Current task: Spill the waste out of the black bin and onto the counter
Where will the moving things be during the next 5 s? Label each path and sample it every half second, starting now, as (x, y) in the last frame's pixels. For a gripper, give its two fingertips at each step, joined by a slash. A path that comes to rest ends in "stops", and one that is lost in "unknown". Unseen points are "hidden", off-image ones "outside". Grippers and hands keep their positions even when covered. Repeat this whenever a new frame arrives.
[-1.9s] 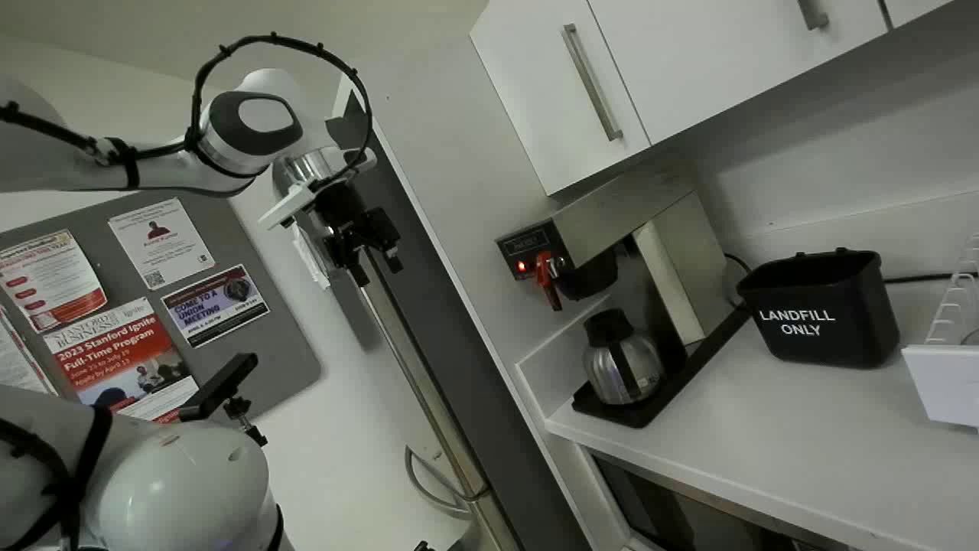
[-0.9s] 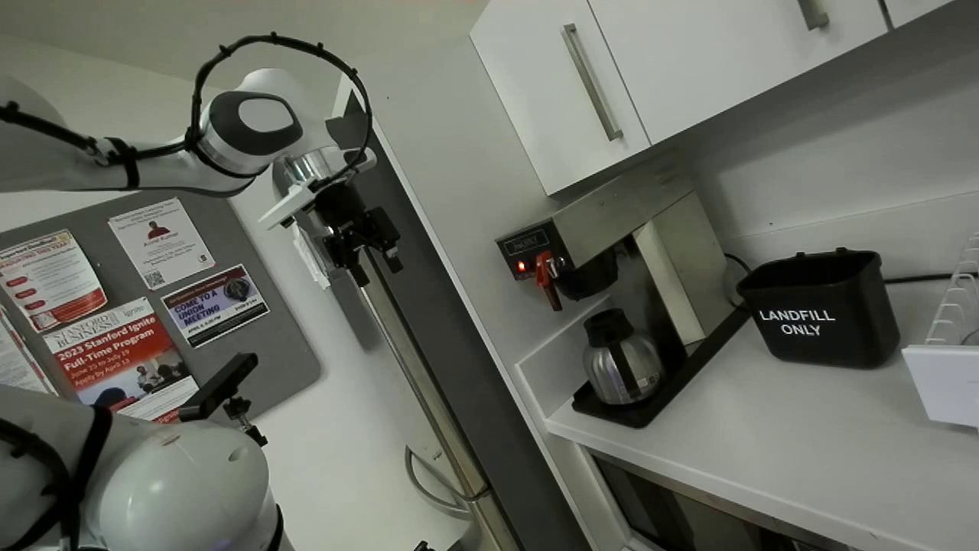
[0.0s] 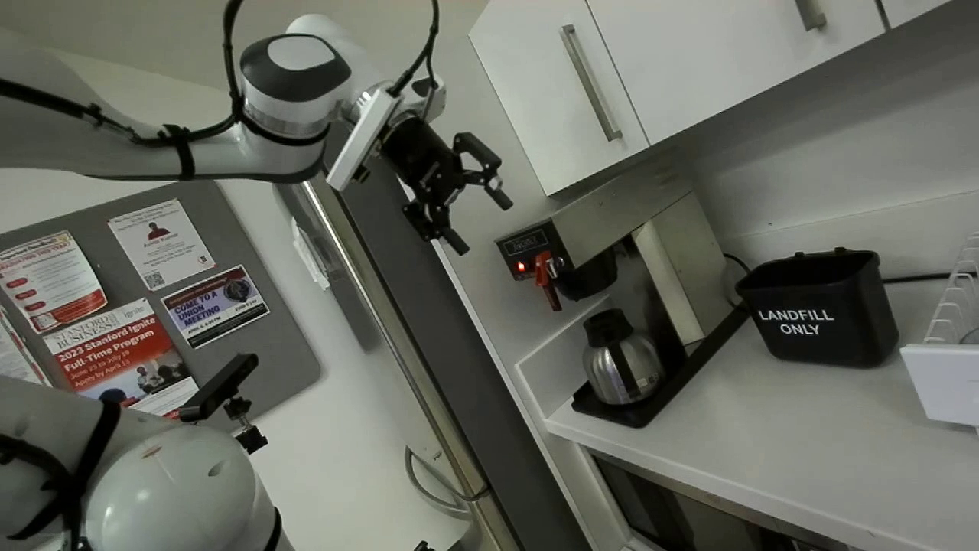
gripper: (506, 209)/(465, 250) (541, 214)/(499, 251) (592, 203)/(548, 239) (724, 208)/(671, 236) (739, 201)/(688, 231) (762, 202)/(709, 225) (811, 211)/(755, 233) (841, 238)/(782, 249) (843, 245)/(784, 255) (860, 268)/(799, 273) (874, 276)/(817, 272)

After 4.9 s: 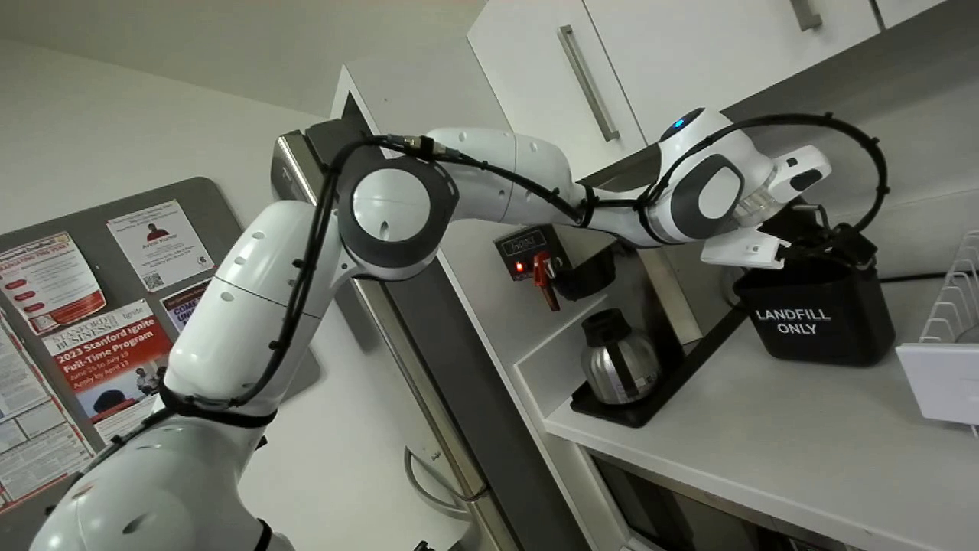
black landfill bin: (820, 308) (820, 308) (820, 308) (827, 300) (839, 284) (846, 269) (834, 266) (819, 269) (757, 268) (772, 246) (761, 201)
gripper: (871, 275)/(813, 271) (888, 295)/(839, 288) (876, 304)/(858, 301) (862, 302)/(858, 302) (879, 263)/(874, 264) (873, 232)/(869, 235) (860, 223)/(856, 227) (848, 227)/(844, 230) (783, 222)/(779, 225) (782, 177)/(779, 182) (739, 130)/(738, 136)

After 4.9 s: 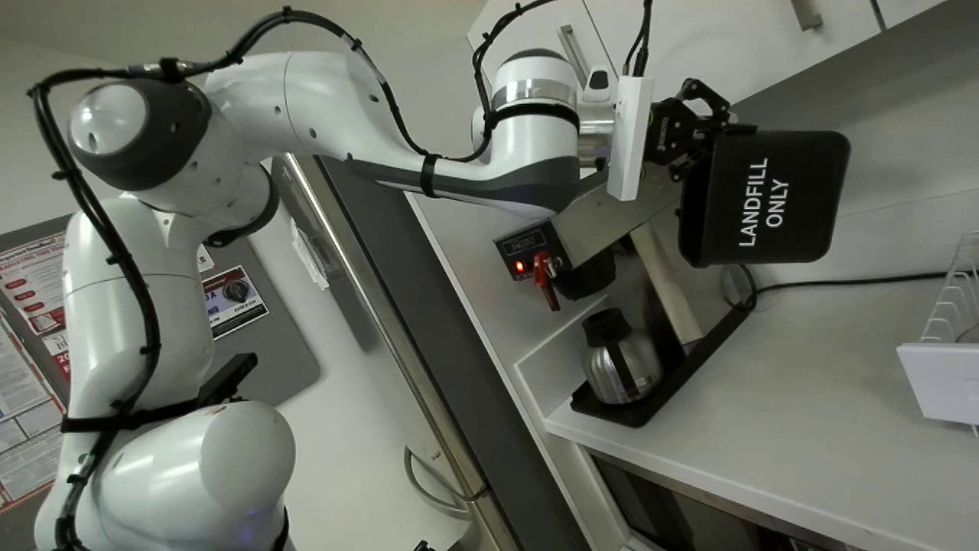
black landfill bin: (762, 196) (753, 233) (773, 231) (795, 225) (777, 207) (776, 208) (787, 220) (800, 236) (783, 228) (769, 232) (751, 266)
crumpled white tissue: hidden hidden hidden hidden hidden (751, 312) (722, 362) (685, 425) (678, 438) stops
gripper: (749, 129)/(748, 135) (719, 174)/(719, 179) (757, 196)/(757, 201) (743, 175)/(745, 179) (706, 167)/(709, 171) (700, 183)/(704, 186) (703, 197)/(708, 200) (730, 207)/(734, 211) (727, 184)/(729, 189) stops

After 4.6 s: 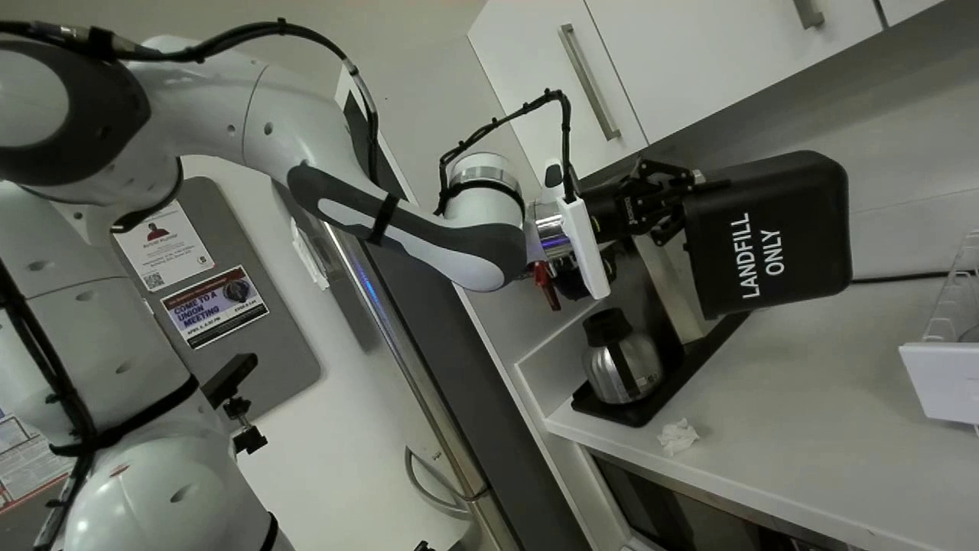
black landfill bin: (766, 234) (748, 274) (729, 315) (711, 351) (712, 335) (713, 320) (718, 306) (749, 304) (777, 304) (788, 308) (798, 312)
gripper: (726, 184)/(726, 189) (723, 191)/(723, 196) (728, 256)/(725, 260) (731, 323)/(727, 325) (715, 312)/(711, 312) (717, 324)/(713, 325) (753, 301)/(748, 300) (790, 293)/(786, 293) (814, 302)/(810, 302) (826, 305)/(821, 305) (836, 314)/(831, 313)

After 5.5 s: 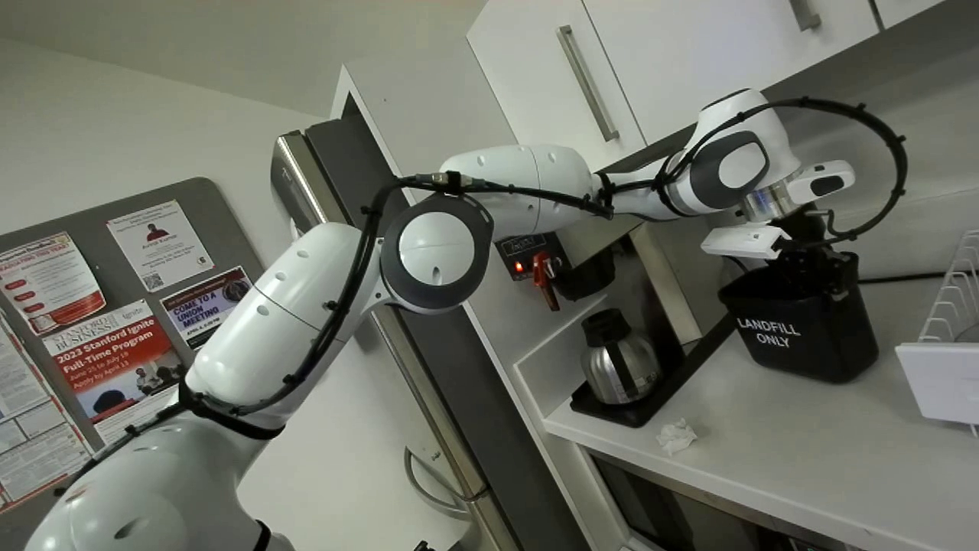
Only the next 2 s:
gripper: (844, 310)/(824, 307) (864, 285)/(813, 280) (871, 238)/(807, 241) (839, 234)/(771, 244) (825, 236)/(752, 255)

